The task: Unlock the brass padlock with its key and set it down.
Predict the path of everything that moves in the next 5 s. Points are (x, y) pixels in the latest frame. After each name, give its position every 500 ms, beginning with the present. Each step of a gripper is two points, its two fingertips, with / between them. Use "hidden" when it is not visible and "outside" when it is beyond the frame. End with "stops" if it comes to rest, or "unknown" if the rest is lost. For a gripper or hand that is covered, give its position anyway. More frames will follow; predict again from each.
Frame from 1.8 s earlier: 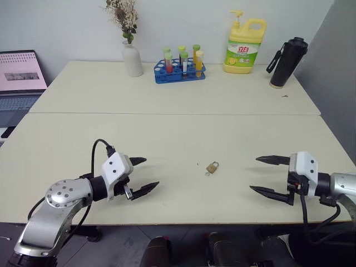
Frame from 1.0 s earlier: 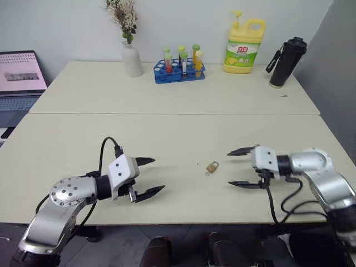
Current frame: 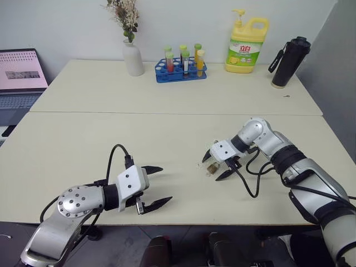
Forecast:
brass padlock: (212, 167) (212, 167) (216, 165) (219, 164) (219, 164) (218, 164) (222, 161) (221, 152) (216, 146) (213, 143) (213, 143)
small silver key: (207, 174) (207, 174) (210, 168) (211, 165) (211, 165) (210, 165) (214, 161) (212, 151) (207, 145) (204, 143) (204, 143)
left gripper: (164, 169)/(173, 196) (164, 167)/(173, 194) (167, 167)/(176, 194) (169, 167)/(177, 194) (169, 167)/(177, 194) (169, 168)/(177, 195) (172, 156)/(182, 181) (186, 143)/(196, 166) (196, 139)/(204, 157) (200, 140)/(205, 150) (204, 142)/(207, 145)
right gripper: (202, 162)/(215, 180) (205, 169)/(211, 175) (210, 159)/(210, 172) (214, 154)/(212, 173) (216, 155)/(214, 175) (214, 158)/(213, 172) (217, 156)/(217, 164) (216, 147)/(215, 155) (211, 140)/(210, 148) (209, 137)/(207, 146) (208, 137)/(207, 146)

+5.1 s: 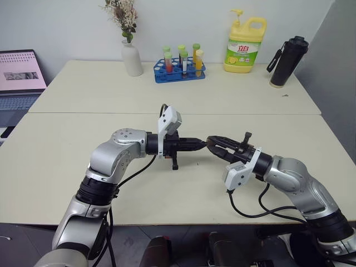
brass padlock: (212, 143) (212, 143) (213, 143) (212, 143) (209, 144) (209, 143) (209, 143) (208, 142) (208, 146) (209, 151) (209, 154)
left gripper: (205, 143)/(207, 144) (204, 142)/(206, 145) (206, 140)/(207, 144) (204, 135)/(209, 149) (203, 132)/(211, 152) (206, 137)/(211, 148) (207, 140)/(210, 146) (205, 140)/(209, 145) (206, 143)/(210, 149) (207, 148)/(211, 154) (207, 151)/(211, 158)
right gripper: (208, 137)/(207, 146) (208, 138)/(206, 146) (209, 138)/(207, 146) (207, 138)/(206, 146) (204, 139)/(203, 148) (203, 139)/(203, 149) (207, 132)/(206, 148) (217, 141)/(215, 154) (215, 148)/(214, 152) (214, 147)/(214, 149) (214, 151)/(214, 153)

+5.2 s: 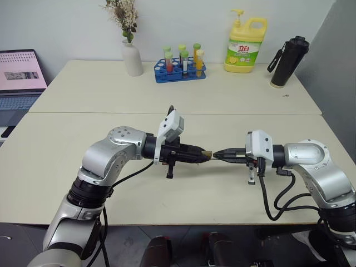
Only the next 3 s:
brass padlock: (209, 155) (210, 157) (209, 156) (204, 165) stops
left gripper: (207, 152)/(211, 159) (207, 152)/(212, 160) (207, 151)/(211, 159) (202, 162)/(205, 166) (191, 153)/(196, 161) (175, 142)/(183, 156) (157, 145)/(166, 167)
right gripper: (214, 154)/(213, 156) (214, 156)/(214, 159) (220, 163)/(219, 165) (230, 156)/(225, 185) (231, 154)/(225, 181) (232, 154)/(226, 181) (235, 158)/(231, 185)

